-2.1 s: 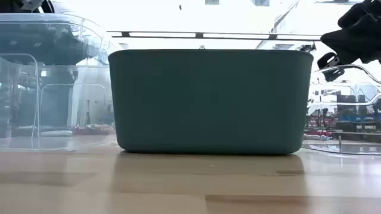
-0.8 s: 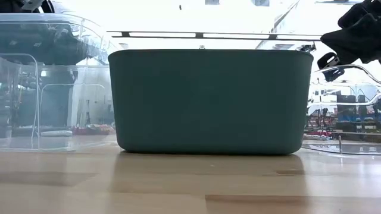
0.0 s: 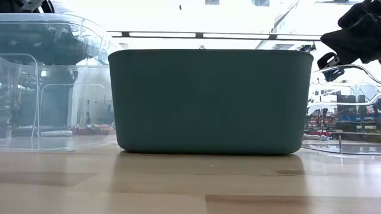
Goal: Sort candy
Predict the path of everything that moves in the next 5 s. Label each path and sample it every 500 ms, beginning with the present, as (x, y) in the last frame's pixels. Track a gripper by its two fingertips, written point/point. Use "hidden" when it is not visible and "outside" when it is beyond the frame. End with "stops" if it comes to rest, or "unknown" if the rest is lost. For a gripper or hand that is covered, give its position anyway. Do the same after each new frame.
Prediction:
yellow candy bag: hidden hidden hidden hidden hidden hidden hidden hidden hidden (352, 114) (358, 124)
robot's right gripper: (323, 42)/(323, 42) (323, 42)/(323, 42) (323, 42)/(323, 42) (322, 42)/(322, 42) (302, 9)/(302, 9) (295, 79)/(306, 84) (283, 126)/(303, 130) (288, 137)/(298, 138) (285, 56)/(285, 56) (351, 61)/(353, 65) (331, 26)/(331, 58)

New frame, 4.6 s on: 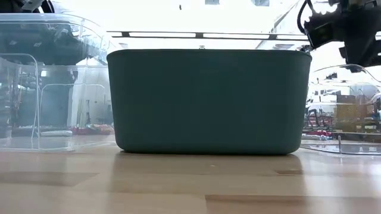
yellow candy bag: (352, 114) (360, 127) (364, 135) stops
robot's right gripper: (354, 64)/(357, 73) (288, 13)/(288, 44) (191, 73)/(202, 81) (186, 128)/(199, 128) (195, 130)/(199, 129) (194, 86)/(196, 87) (193, 118)/(208, 121) (189, 128)/(204, 129) (191, 137)/(203, 136) (202, 92)/(202, 92) (274, 57)/(274, 57)

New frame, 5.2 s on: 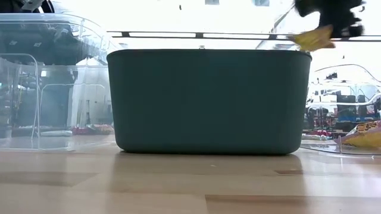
yellow candy bag: (313, 39) (368, 53) (366, 131) stops
robot's left gripper: (99, 53)/(99, 53) (99, 53)/(99, 53) (99, 53)/(99, 53) (101, 30)/(101, 29) outside (135, 5)/outside outside stops
robot's right gripper: (319, 47)/(319, 47) outside outside/(358, 25) outside outside outside outside outside outside outside outside

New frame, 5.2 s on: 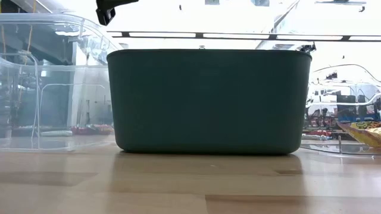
yellow candy bag: hidden hidden (369, 89) (333, 133) stops
robot's left gripper: outside outside outside (140, 0)/outside (141, 40)/(147, 30) (101, 100)/(112, 101) (96, 121)/(108, 122) (100, 127)/(106, 128) (123, 85)/(123, 85) (179, 30)/(179, 30) (260, 20)/(260, 20)
robot's right gripper: outside outside (372, 33)/(372, 37) (354, 50)/(359, 63) (240, 20)/(245, 37) (223, 41)/(229, 57) (220, 40)/(227, 56) (220, 39)/(226, 55) (225, 13)/(227, 32) outside/(242, 6) outside

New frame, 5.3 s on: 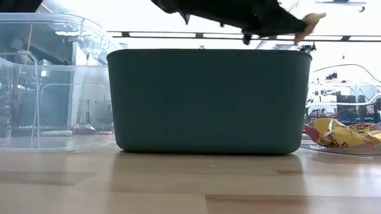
yellow candy bag: (308, 26) (319, 59) (331, 93) (342, 126) stops
robot's left gripper: (308, 28)/(308, 28) (312, 51)/(322, 45) (203, 27)/(210, 19) (155, 22)/(161, 6) (153, 26)/(160, 13) (153, 26)/(160, 13) (153, 26)/(160, 13) (153, 26)/(160, 13) (153, 26)/(160, 13) (154, 24)/(160, 9) outside
robot's right gripper: outside outside outside outside outside outside outside (379, 34)/(379, 35) (342, 76)/(349, 79) (341, 72)/(355, 80) (333, 67)/(345, 76)

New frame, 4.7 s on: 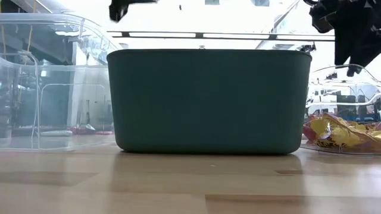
yellow candy bag: hidden hidden hidden hidden hidden (114, 3) (250, 20) (320, 35) (352, 96) (363, 124) (363, 124)
robot's left gripper: outside outside outside outside outside outside (260, 15)/(260, 15) (322, 27)/(323, 27) (304, 44)/(316, 36) (195, 23)/(200, 15) (158, 19)/(161, 8)
robot's right gripper: (338, 67)/(351, 77) (333, 67)/(345, 76) (333, 67)/(345, 76) (334, 67)/(345, 76) (333, 68)/(344, 77) (300, 19)/(307, 41) outside outside outside outside outside

